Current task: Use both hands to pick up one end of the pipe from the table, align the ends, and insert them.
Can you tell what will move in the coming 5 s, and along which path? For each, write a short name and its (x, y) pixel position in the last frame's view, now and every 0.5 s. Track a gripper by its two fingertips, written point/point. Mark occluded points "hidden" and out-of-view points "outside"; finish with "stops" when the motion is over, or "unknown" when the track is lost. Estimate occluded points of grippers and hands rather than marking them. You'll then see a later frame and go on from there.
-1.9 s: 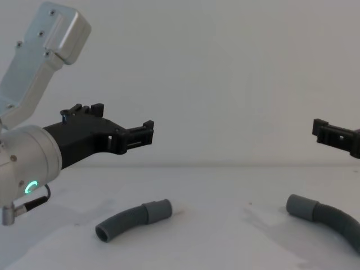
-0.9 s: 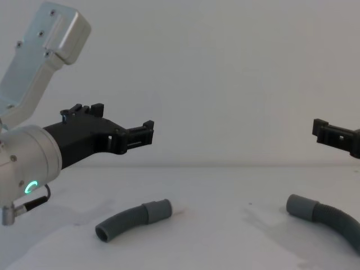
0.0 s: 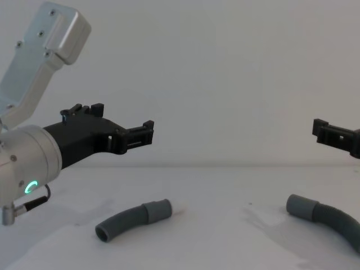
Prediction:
left gripper: (149, 129)/(99, 110) (149, 129)/(99, 110) (149, 135)/(100, 115) (150, 147)/(102, 126) (150, 164)/(105, 142) (151, 178)/(109, 154) (153, 193)/(113, 168) (155, 208)/(117, 183) (158, 215)/(122, 190) (162, 217)/(128, 192) (163, 218)/(130, 194)
right gripper: (318, 128)/(359, 120) (318, 128)/(359, 120) (314, 135)/(359, 126) (309, 152)/(358, 142) (308, 178)/(357, 165) (311, 187)/(359, 175) (312, 189)/(359, 177) stops

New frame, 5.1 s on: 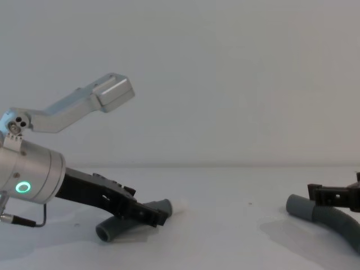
gray hose with white connector: (138, 218) (138, 218) (138, 218) (138, 218) (138, 218) (138, 218) (137, 217) (136, 212) (135, 204) (135, 197) (133, 165)
left gripper: (163, 218)/(130, 195) (163, 216)/(131, 190) (162, 214)/(131, 186) (162, 214)/(132, 186) (162, 218)/(133, 189) (162, 220)/(134, 193) (162, 217)/(139, 196) (158, 211)/(145, 199) (157, 203)/(145, 191) (157, 196)/(145, 184) (154, 162)/(141, 150)

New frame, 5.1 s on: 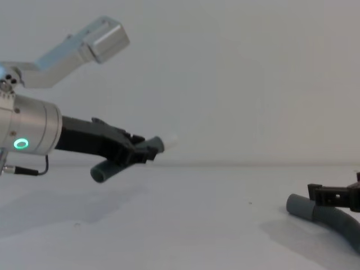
gray hose with white connector: (132, 157) (134, 136) (138, 132) (142, 129) (145, 130) (146, 131) (147, 131) (147, 132) (148, 132) (144, 131) (143, 130)
left gripper: (153, 154)/(140, 142) (155, 132)/(141, 120) (158, 127)/(144, 116) (161, 124)/(148, 114) (164, 125)/(150, 114) (165, 126)/(151, 115) (166, 126)/(152, 116) (166, 127)/(152, 116) (166, 127)/(152, 116) (163, 126)/(149, 115) (163, 125)/(148, 113)
right gripper: (313, 192)/(359, 179) (310, 196)/(358, 183) (312, 202)/(358, 189) (313, 208)/(359, 196) (313, 212)/(359, 202) (311, 217)/(359, 206) (313, 220)/(358, 209) (314, 222)/(357, 211) (316, 224)/(355, 213) (324, 223)/(346, 215) (327, 222)/(343, 215)

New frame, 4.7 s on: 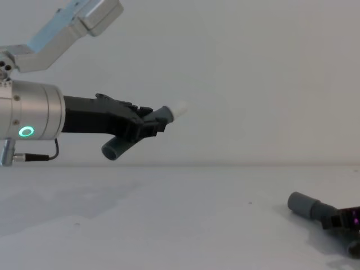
gray hose with white connector: (143, 130) (143, 130) (149, 124) (155, 117) (161, 119) (168, 123) (174, 142) (178, 150) (178, 158) (176, 167) (177, 171)
gray hose with open socket: (330, 219) (331, 219) (334, 200) (341, 174) (344, 168) (346, 169) (347, 160) (338, 167) (331, 169) (325, 168) (321, 173)
left gripper: (162, 125)/(148, 114) (163, 124)/(149, 113) (169, 119)/(155, 106) (175, 113)/(163, 100) (181, 115)/(171, 102) (187, 119)/(179, 107) (193, 139)/(188, 126) (197, 148)/(193, 135) (197, 156)/(193, 144) (195, 166)/(192, 154) (196, 170)/(192, 158)
right gripper: (327, 223)/(343, 215) (327, 222)/(344, 215) (331, 204)/(349, 199) (340, 179)/(358, 173) (347, 176)/(359, 168) (353, 179)/(359, 168) (356, 171)/(359, 159) (349, 179)/(359, 165) (341, 181)/(356, 167) (334, 181)/(348, 167) (330, 186)/(343, 171)

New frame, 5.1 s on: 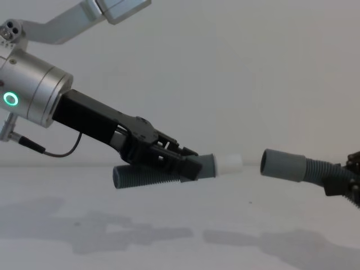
gray hose with white connector: (177, 171) (181, 173) (183, 173) (187, 174) (189, 175) (190, 174) (188, 175) (189, 173) (193, 172) (192, 173) (189, 175)
gray hose with open socket: (320, 174) (316, 177) (312, 181) (311, 180) (311, 179) (310, 182) stops
left gripper: (196, 170)/(192, 159) (199, 172)/(196, 160) (201, 172)/(198, 161) (205, 174)/(201, 162) (207, 175)/(203, 163) (208, 174)/(204, 162) (206, 175)/(202, 163) (207, 173)/(203, 161) (210, 171)/(207, 159) (209, 172)/(206, 160) (206, 174)/(203, 162)
right gripper: (330, 187)/(343, 172) (326, 189)/(337, 174) (321, 193)/(333, 178) (319, 192)/(331, 177) (319, 190)/(331, 176) (319, 194)/(330, 180) stops

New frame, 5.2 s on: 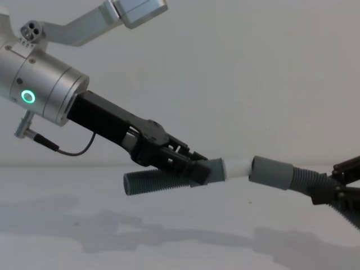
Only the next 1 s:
gray hose with white connector: (187, 175) (190, 178) (193, 181)
left gripper: (205, 175)/(202, 163) (207, 178)/(204, 166) (210, 181)/(207, 169)

